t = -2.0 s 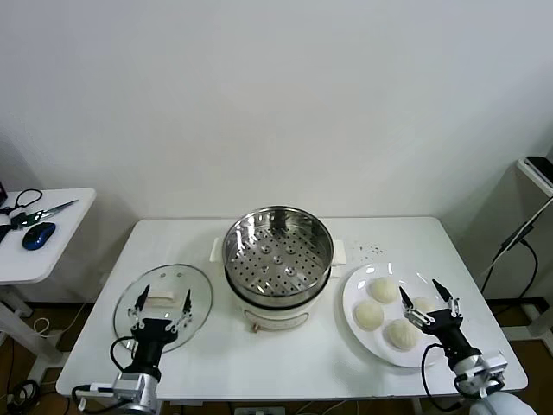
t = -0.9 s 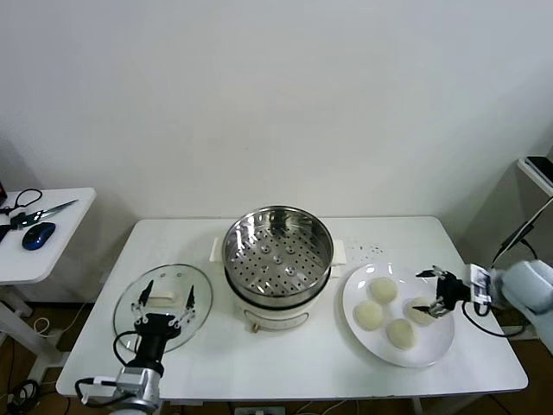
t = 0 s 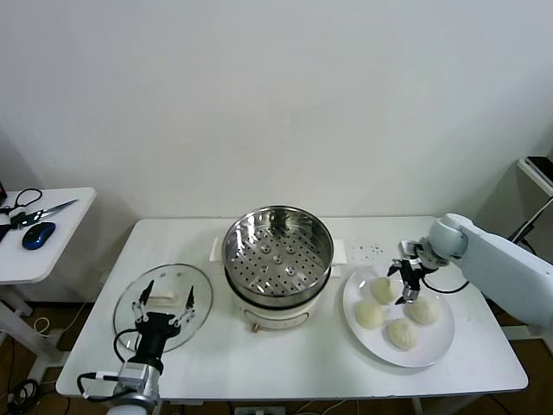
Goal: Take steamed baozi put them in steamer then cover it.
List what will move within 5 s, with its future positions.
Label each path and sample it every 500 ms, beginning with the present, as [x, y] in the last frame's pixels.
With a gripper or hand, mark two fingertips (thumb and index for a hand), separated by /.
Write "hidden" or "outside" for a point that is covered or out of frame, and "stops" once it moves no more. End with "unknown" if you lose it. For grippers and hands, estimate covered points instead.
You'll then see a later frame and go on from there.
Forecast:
white baozi: [384, 290] [384, 290] [383, 285] [368, 267] [330, 239] [292, 211] [278, 234] [281, 239] stops
robot's left gripper: [153, 284]/[191, 289] [153, 285]/[191, 290] [154, 287]/[192, 292] [155, 288]/[193, 294] [158, 291]/[196, 298] [159, 292]/[197, 299] [158, 294]/[196, 301] [160, 296]/[197, 303] stops
robot's right gripper: [384, 274]/[390, 302] [381, 277]/[388, 304] [381, 278]/[387, 299] [369, 239]/[380, 259] [323, 198]/[343, 214] [275, 214]/[299, 221] [268, 235]/[291, 239] [265, 238]/[295, 242] [283, 212]/[313, 223] [343, 211]/[361, 239] [374, 270]/[385, 301]

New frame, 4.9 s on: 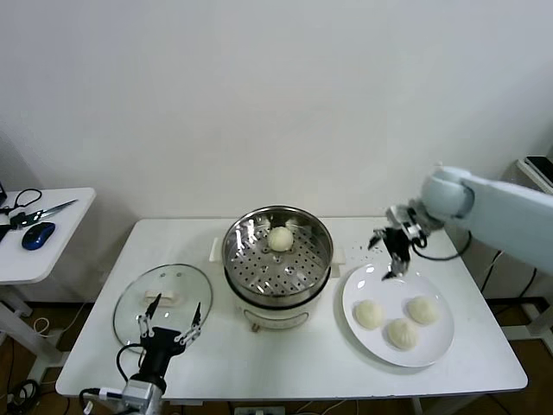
white baozi: [369, 315] [369, 315] [369, 315] [368, 313] [350, 295] [320, 266] [289, 237] [267, 240] [256, 257] stops
robot's right gripper: [372, 261]/[383, 293] [372, 292]/[382, 323] [367, 300]/[375, 330] [365, 304]/[372, 328] [373, 281]/[380, 305] [357, 219]/[362, 243] [290, 210]/[295, 233] [257, 240]/[263, 263] [253, 245]/[259, 272] [273, 228]/[282, 257] [343, 235]/[355, 266]

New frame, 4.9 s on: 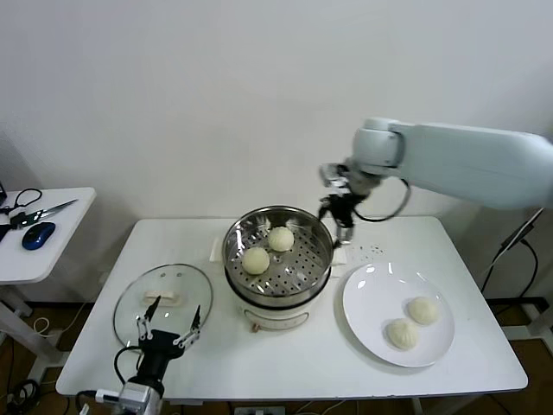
white baozi: [402, 334] [402, 334] [402, 334] [402, 333] [396, 320] [372, 267] [340, 224] [299, 246] [278, 276] [279, 281] [279, 281]
human hand: outside [12, 221]/[35, 214] [17, 226]/[39, 217] [21, 230]/[43, 220] [21, 230]/[43, 221] [20, 231]/[42, 221] [20, 231]/[40, 222] stops
robot's right gripper: [329, 227]/[341, 258] [382, 278]/[394, 311] [394, 312]/[407, 345] [394, 317]/[406, 350] [393, 315]/[404, 341] [375, 258]/[393, 280] [322, 218]/[348, 232] [273, 252]/[301, 256] [263, 282]/[292, 281] [260, 282]/[294, 282] [279, 235]/[311, 248]

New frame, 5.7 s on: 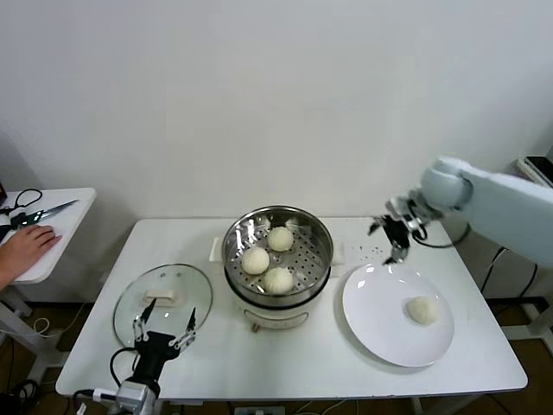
white baozi: [423, 310] [423, 310] [423, 310] [423, 310] [418, 292] [381, 270] [337, 248] [302, 233] [303, 243] [304, 253] [304, 257]
robot's right gripper: [371, 240]/[383, 271] [409, 283]/[417, 314] [417, 294]/[425, 325] [416, 299]/[424, 326] [414, 289]/[420, 313] [380, 222]/[386, 246] [327, 206]/[332, 230] [300, 231]/[307, 254] [301, 248]/[309, 270] [298, 239]/[307, 266] [298, 204]/[304, 233]

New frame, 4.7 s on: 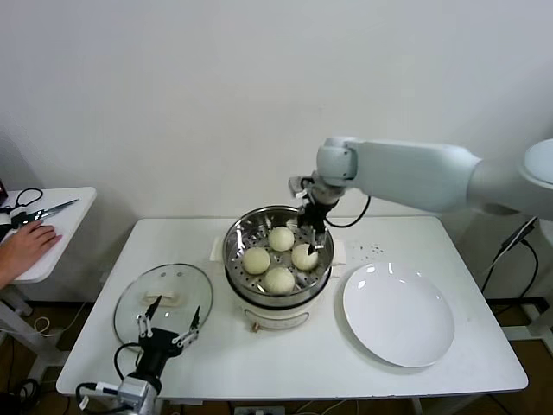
glass lid with white handle: [163, 308] [163, 308] [163, 308] [163, 308] [163, 308] [163, 308] [163, 308] [163, 308] [158, 304] [145, 287] [156, 266]
robot's left gripper: [161, 300]/[198, 310] [157, 296]/[194, 306] [151, 289]/[189, 300] [147, 277]/[180, 296] [156, 279]/[167, 303] [155, 280]/[158, 303] [156, 272]/[159, 294] [159, 274]/[161, 287] [159, 277]/[160, 279] [143, 263]/[144, 265] [140, 232]/[141, 234]
robot's right gripper: [299, 229]/[308, 257] [297, 188]/[299, 219] [327, 166]/[310, 193] [374, 183]/[348, 201] [406, 218]/[378, 228] [428, 244]/[398, 251] [431, 255]/[401, 262] [431, 260]/[401, 268] [431, 262]/[401, 270] [432, 259]/[402, 268] [430, 254]/[400, 264]

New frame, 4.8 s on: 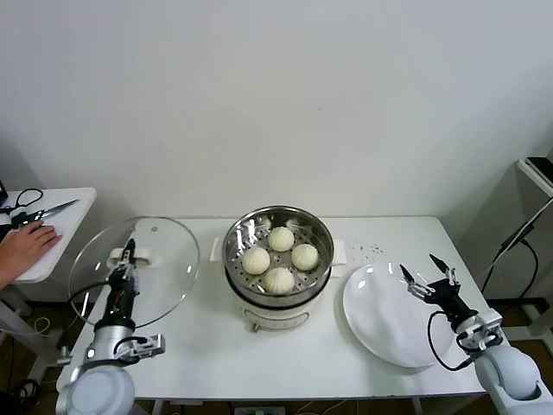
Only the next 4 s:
glass lid with white handle: [134, 273] [189, 256] [251, 248] [284, 249] [281, 249] stops
robot's left gripper: [130, 245]/[131, 247] [178, 225]/[179, 227] [244, 217]/[244, 219] [280, 217]/[280, 219] [279, 217]/[279, 219] [276, 220]/[276, 222] [276, 223]/[276, 225] [272, 219]/[273, 235] [245, 219]/[255, 244]
robot's right gripper: [431, 256]/[401, 266] [429, 252]/[399, 262] [437, 257]/[407, 266] [445, 260]/[415, 269] stops

